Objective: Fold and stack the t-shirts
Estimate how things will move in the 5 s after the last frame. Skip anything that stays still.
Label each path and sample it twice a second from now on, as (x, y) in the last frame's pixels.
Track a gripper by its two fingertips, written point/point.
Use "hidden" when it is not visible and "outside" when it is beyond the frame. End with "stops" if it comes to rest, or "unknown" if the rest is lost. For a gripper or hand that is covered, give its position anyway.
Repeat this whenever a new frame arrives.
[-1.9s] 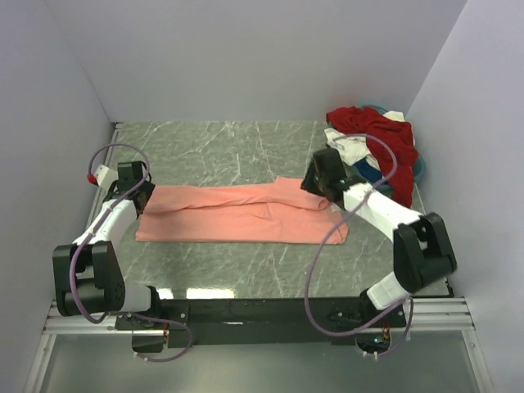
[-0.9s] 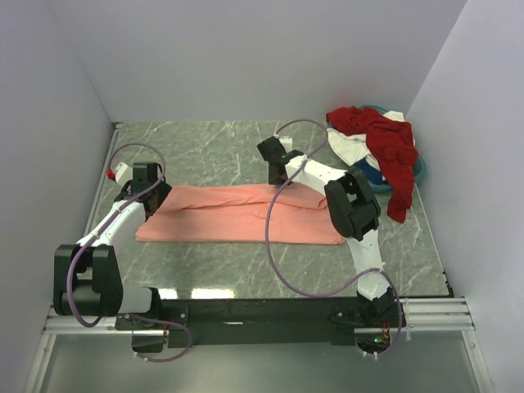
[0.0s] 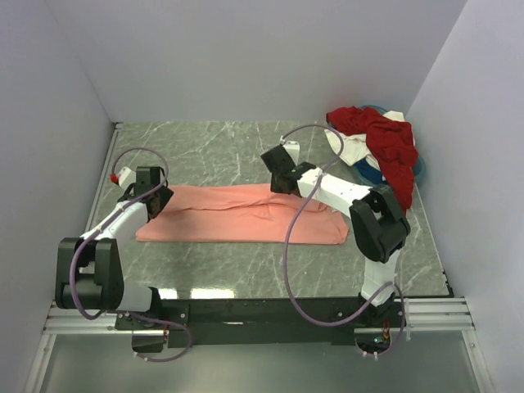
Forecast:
robot's left gripper: (159, 206)/(167, 195) (160, 209)/(168, 198) (166, 205)/(174, 195) (234, 190)/(247, 185) (274, 206)/(286, 206) (276, 209)/(277, 209) (274, 210)/(274, 210) (267, 215)/(272, 215) (263, 214)/(270, 215) (231, 212)/(233, 212) (226, 221)/(226, 221)
robot's right gripper: (280, 187)/(280, 187) (276, 215)/(276, 215) (282, 195)/(291, 196) (298, 179)/(307, 181) (297, 187)/(302, 188) (304, 196)/(304, 196) (306, 214)/(306, 214) (311, 232)/(311, 232) (313, 226)/(317, 227) (303, 226)/(307, 227) (293, 212)/(296, 213)

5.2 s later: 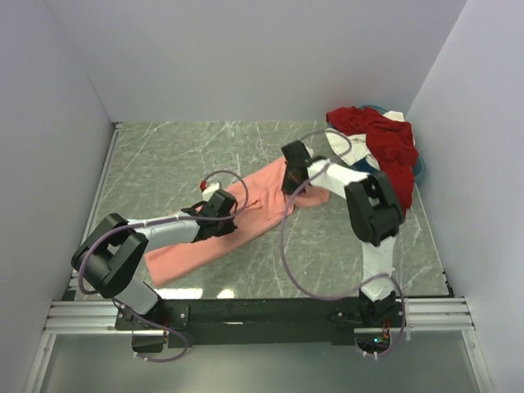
salmon pink t-shirt: (234, 219) (238, 228) (242, 230) (241, 230) (250, 216) (253, 210) (253, 210) (262, 205) stops
robot's left gripper: (232, 228)/(232, 228) (259, 226)/(262, 225) (258, 219)/(261, 218) (256, 241)/(258, 241) (273, 217)/(276, 216) (272, 195)/(281, 192) (269, 234)/(271, 234) (293, 228)/(295, 228) (267, 234)/(274, 233) (230, 268)/(239, 266) (234, 284)/(243, 283)
robot's right gripper: (286, 192)/(289, 193) (267, 161)/(274, 161) (275, 156)/(284, 157) (272, 194)/(279, 195) (271, 163)/(278, 164) (275, 139)/(288, 142) (280, 189)/(290, 191) (290, 188)/(300, 190) (295, 214)/(305, 216) (297, 268)/(306, 269) (296, 275)/(303, 276)

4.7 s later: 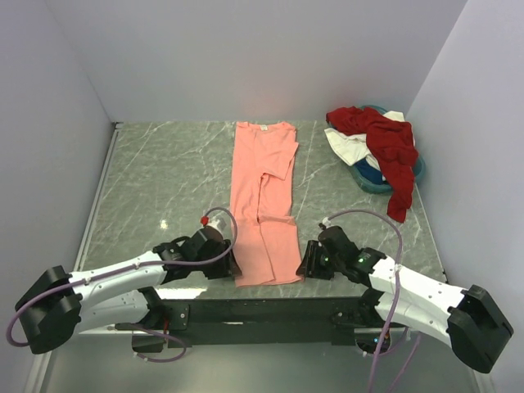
salmon pink t-shirt: (265, 204) (265, 205) (269, 215) (269, 208) (269, 192) (269, 183) (269, 179) (269, 179) (269, 180) (268, 197) (265, 209)
robot's left gripper: (231, 275)/(241, 273) (239, 287)/(239, 287) (234, 292)/(234, 292) (242, 281)/(242, 281) (244, 229)/(244, 229) (245, 198)/(245, 198) (245, 184)/(246, 184) (236, 180)/(245, 176) (257, 220)/(257, 220) (265, 240)/(265, 240) (247, 260)/(250, 259)
robot's right gripper: (297, 273)/(305, 274) (299, 279)/(300, 279) (300, 296)/(300, 296) (298, 279)/(298, 279) (293, 212)/(293, 212) (297, 191)/(297, 191) (299, 184)/(299, 184) (295, 175)/(304, 178) (288, 216)/(294, 217) (287, 237)/(293, 238) (297, 251)/(303, 252)

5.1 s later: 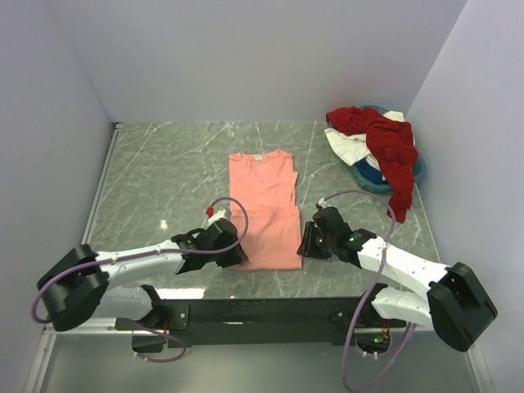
salmon pink t-shirt: (264, 211) (264, 212) (264, 213) (263, 214) (262, 217) (261, 214) (260, 210) (261, 202) (262, 196) (259, 184) (255, 175)
robot's left gripper: (243, 260)/(247, 259) (232, 265)/(240, 263) (234, 267)/(240, 265) (235, 268)/(235, 268) (233, 265)/(233, 265) (234, 258)/(234, 258) (235, 250)/(235, 250) (233, 218)/(233, 218) (238, 190)/(238, 190) (228, 172)/(228, 172) (222, 160)/(227, 157)
robot's right gripper: (298, 252)/(305, 253) (299, 262)/(307, 263) (295, 266)/(300, 267) (297, 266)/(297, 266) (301, 267)/(301, 267) (301, 247)/(301, 247) (300, 237)/(300, 237) (298, 203)/(298, 203) (290, 175)/(290, 175) (281, 151)/(281, 151) (282, 142)/(286, 143)

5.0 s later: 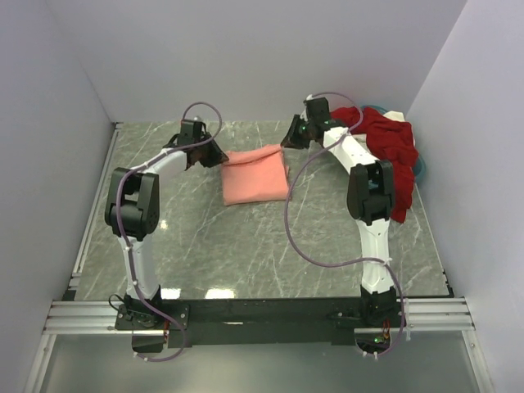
salmon pink t-shirt: (255, 175) (255, 175) (255, 175) (261, 190) (263, 222) (262, 229) stops
robot's left gripper: (224, 161)/(227, 158) (232, 160)/(232, 159) (246, 183)/(246, 183) (251, 199)/(251, 199) (251, 237)/(251, 237) (232, 194)/(235, 193) (225, 201)/(230, 199) (227, 202)/(232, 201) (228, 200)/(234, 198) (231, 199)/(231, 199) (222, 197)/(222, 197)
robot's right gripper: (282, 144)/(284, 145) (285, 151)/(293, 154) (268, 179)/(275, 180) (279, 197)/(285, 199) (284, 238)/(290, 239) (291, 194)/(298, 195) (290, 193)/(297, 195) (286, 198)/(292, 200) (285, 199)/(291, 201) (288, 199)/(288, 199) (289, 196)/(289, 196)

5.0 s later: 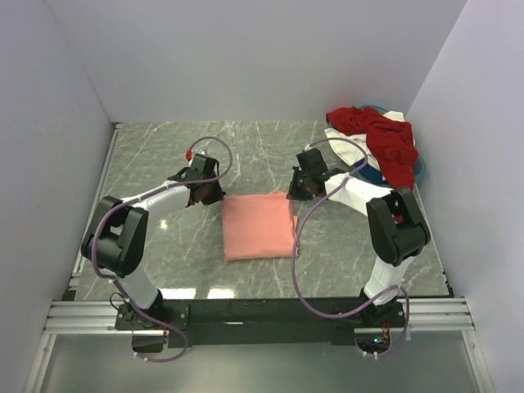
salmon pink t-shirt: (260, 227) (262, 224) (262, 223) (262, 223) (263, 223) (263, 224) (262, 224) (262, 224) (262, 224) (242, 213) (186, 207)
robot's left gripper: (222, 197)/(222, 197) (215, 196)/(225, 191) (232, 210)/(233, 210) (238, 248)/(238, 248) (239, 249)/(239, 249) (239, 249)/(239, 249) (228, 237)/(238, 234) (217, 222)/(233, 215) (230, 217)/(238, 214) (220, 209)/(220, 209) (156, 214)/(156, 214)
robot's right gripper: (289, 196)/(289, 196) (291, 193)/(296, 194) (291, 212)/(296, 213) (295, 227)/(295, 227) (296, 225)/(299, 225) (290, 246)/(294, 246) (290, 247)/(294, 247) (290, 242)/(297, 242) (292, 242)/(300, 242) (293, 240)/(300, 240) (292, 235)/(299, 235)

